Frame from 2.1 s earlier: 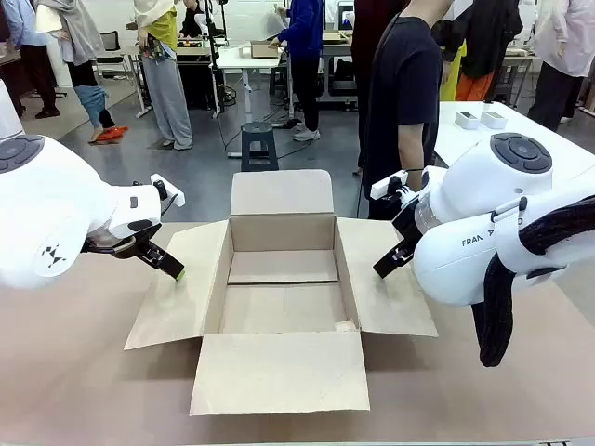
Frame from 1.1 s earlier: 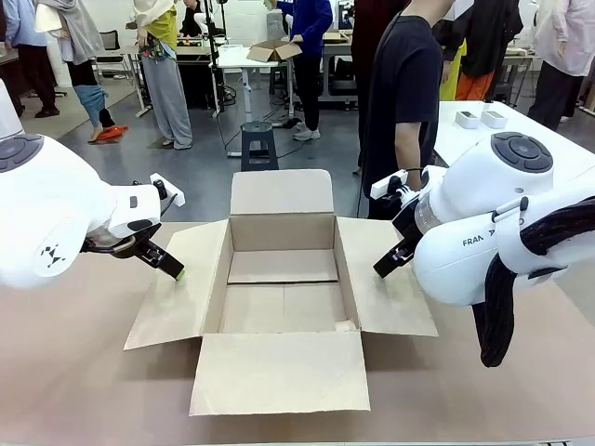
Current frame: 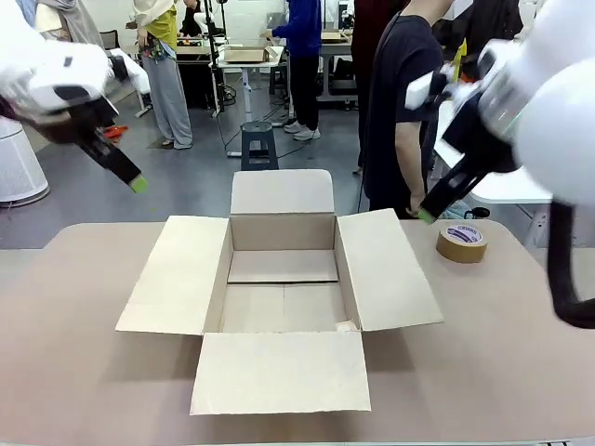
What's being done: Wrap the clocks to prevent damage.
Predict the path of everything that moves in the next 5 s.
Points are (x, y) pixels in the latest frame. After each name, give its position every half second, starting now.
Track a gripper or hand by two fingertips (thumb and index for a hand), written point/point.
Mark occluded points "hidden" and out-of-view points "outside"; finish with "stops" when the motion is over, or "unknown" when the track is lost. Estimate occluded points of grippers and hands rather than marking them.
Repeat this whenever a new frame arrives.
small white clock: hidden hidden (468, 120) (468, 119) (474, 121) (489, 129) (504, 137) (509, 145) hidden (509, 145) (509, 145)
small white clock: hidden hidden hidden hidden (509, 114) hidden hidden (530, 146) hidden (530, 146) (530, 146)
bubble wrap: (497, 149) (497, 149) (497, 149) (497, 149) (499, 149) (503, 151) (507, 152) (511, 152) (512, 141) (511, 151) (505, 151)
hand on the left: (423, 204)/(416, 215) (441, 151)/(431, 157) (502, 113)/(512, 113) (508, 112)/(519, 113) (520, 117)/(531, 120) (541, 133)/(551, 137) (562, 149)/(572, 154) (581, 153)/(592, 157) (583, 138)/(593, 138) (559, 164)/(562, 173) (498, 168)/(501, 175)
hand on the right: outside outside outside outside (467, 118)/(481, 115) (487, 126)/(499, 125) (507, 133)/(517, 135) outside (524, 116)/(535, 113) (494, 129)/(502, 128) outside
robot's left gripper: (140, 187)/(112, 163) (133, 177)/(105, 152) (130, 152)/(108, 142) (75, 129)/(73, 129) (55, 152)/(57, 135) (48, 154)/(62, 139) (8, 153)/(59, 142) (11, 156)/(61, 143) (16, 155)/(57, 139) (18, 157)/(60, 143) (29, 158)/(59, 147)
robot's right gripper: (461, 187)/(425, 217) (475, 175)/(435, 207) (483, 147)/(448, 170) (508, 160)/(488, 176) (538, 150)/(526, 167) (531, 154)/(538, 174) (538, 149)/(574, 167) (536, 151)/(569, 169) (538, 148)/(565, 165) (540, 149)/(568, 166) (540, 154)/(558, 166)

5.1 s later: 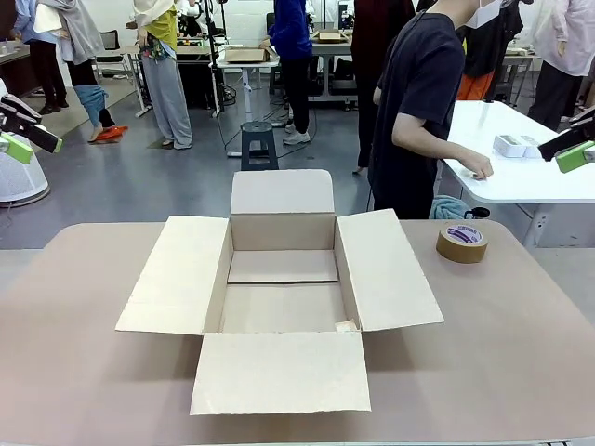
bubble wrap: (504, 151) (512, 146) (512, 144) (511, 143) (512, 143) (514, 144) (516, 145) hidden hidden hidden hidden
hand on the left: (485, 169)/(489, 176) (552, 150)/(558, 157) (537, 143)/(546, 148) (522, 136)/(534, 139) outside outside outside outside outside outside outside
robot's left gripper: (36, 157)/(55, 149) (42, 153)/(48, 150) (45, 150)/(45, 150) (45, 151)/(45, 151) (115, 165)/(115, 165) (147, 206)/(146, 206) (144, 196)/(144, 196) (163, 216)/(162, 215) (155, 250)/(154, 250) (167, 259)/(166, 259) (178, 278)/(178, 278)
robot's right gripper: (542, 156)/(554, 164) (548, 157)/(550, 158) (548, 157)/(548, 157) (548, 157)/(548, 157) (455, 180)/(455, 180) (407, 216)/(406, 216) (409, 205)/(409, 205) (398, 239)/(398, 239) (400, 266)/(400, 266) (401, 269)/(400, 269) (399, 289)/(398, 289)

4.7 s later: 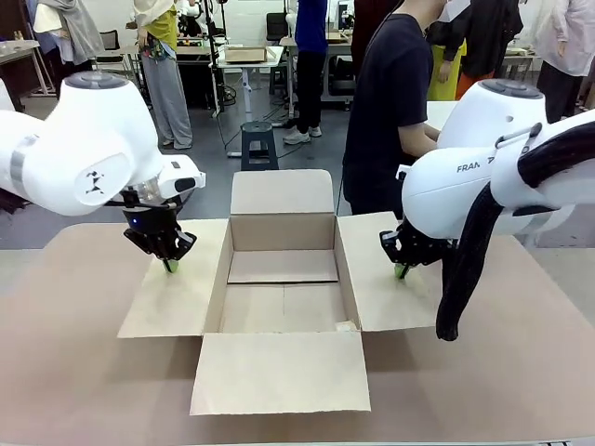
bubble wrap: hidden hidden hidden (446, 141) (405, 154) (356, 144) (311, 134) (289, 242) (285, 277) stops
hand on the left: outside outside outside (431, 134)/(444, 141) (383, 141)/(394, 152) (327, 134)/(334, 148) (283, 119)/(277, 137) (270, 215)/(251, 241) (266, 246)/(246, 279) outside outside
hand on the right: outside (448, 138)/(459, 135) (447, 136)/(459, 132) (426, 132)/(438, 129) (389, 138)/(408, 139) (369, 136)/(374, 147) (350, 125)/(347, 146) (302, 213)/(324, 242) (296, 242)/(316, 271) (309, 236)/(324, 260) (325, 227)/(335, 245)
robot's left gripper: (173, 268)/(173, 268) (179, 281)/(178, 281) (180, 284)/(180, 284) (180, 284)/(180, 284) (180, 284)/(180, 284) (180, 284)/(180, 284) (180, 284)/(180, 284) (180, 284)/(180, 284) (180, 284)/(180, 284) (180, 284)/(180, 284) (180, 276)/(179, 275)
robot's right gripper: (399, 274)/(399, 274) (398, 296)/(397, 296) (394, 293)/(393, 293) (396, 295)/(395, 295) (396, 295)/(395, 295) (396, 295)/(395, 295) (396, 295)/(395, 295) (396, 295)/(395, 295) (396, 295)/(395, 295) (396, 295)/(395, 295) (402, 293)/(402, 293)

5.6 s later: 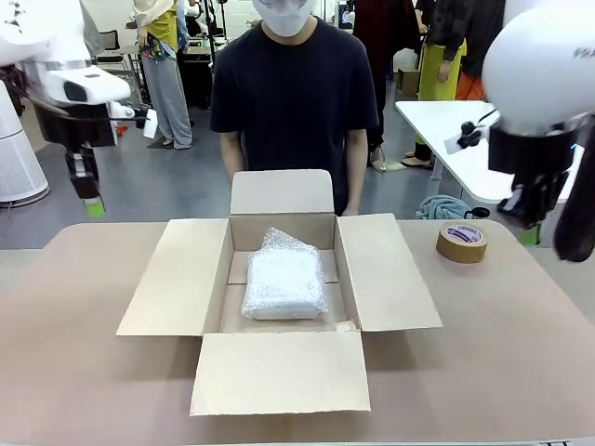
cardboard box: (281, 295) (281, 295) (280, 301) (280, 309) (281, 304) (280, 291) stops
hand on the left: outside outside outside (248, 204)/(241, 215) (210, 322)/(198, 348) (245, 244)/(238, 283) (247, 233)/(239, 264) (250, 216)/(244, 225) outside outside outside
hand on the right: (344, 216)/(349, 228) (335, 199)/(335, 212) (310, 204)/(314, 219) (281, 215)/(292, 232) (281, 215)/(292, 234) (282, 226)/(299, 242) (290, 258)/(322, 285) (295, 258)/(325, 285) stops
robot's left gripper: (95, 214)/(95, 214) (87, 210)/(87, 210) (65, 214)/(65, 214) (57, 206)/(57, 206) (54, 206)/(54, 205) (54, 206)/(54, 205) (54, 206)/(54, 205) (54, 206)/(54, 205) (70, 207)/(70, 206) (53, 252)/(53, 252) (56, 250)/(56, 250)
robot's right gripper: (530, 241)/(530, 241) (540, 234)/(540, 235) (538, 235)/(539, 235) (554, 224)/(554, 224) stops

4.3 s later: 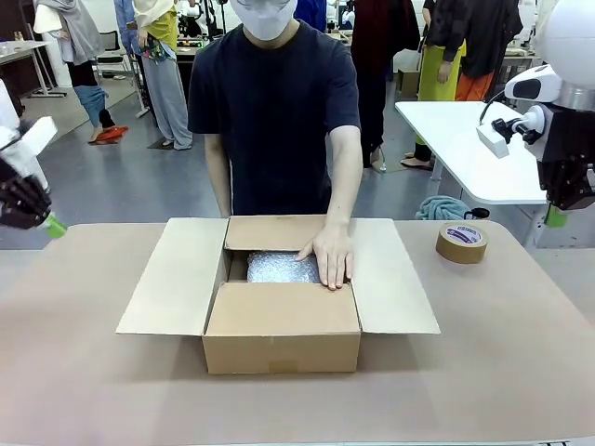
cardboard box: (280, 291) (280, 291) (280, 291) (280, 291) (280, 291) (280, 291) (280, 291) (284, 285) (305, 286) (311, 291) (311, 292)
robot's left gripper: (62, 233)/(62, 233) (54, 253)/(54, 253) (63, 253)/(63, 253) (109, 271)/(109, 271) (130, 285)/(131, 285) (160, 284)/(160, 284) (165, 273)/(165, 273) (181, 256)/(181, 256) (218, 257)/(219, 257) (232, 259)/(232, 259) (232, 265)/(232, 265)

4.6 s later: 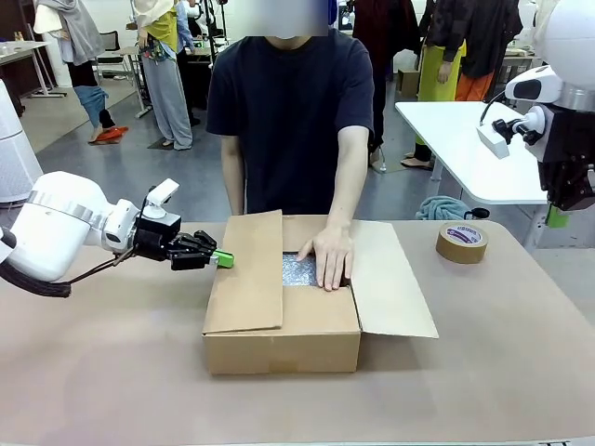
robot's right gripper: (555, 224)/(555, 224) (555, 224)/(555, 224) (555, 224)/(555, 224) (555, 224)/(555, 224) (555, 224)/(555, 224) (533, 238)/(533, 238) (493, 237)/(494, 238) (487, 237)/(487, 237) (477, 236)/(478, 237) (447, 253)/(447, 253) (425, 278)/(425, 278)

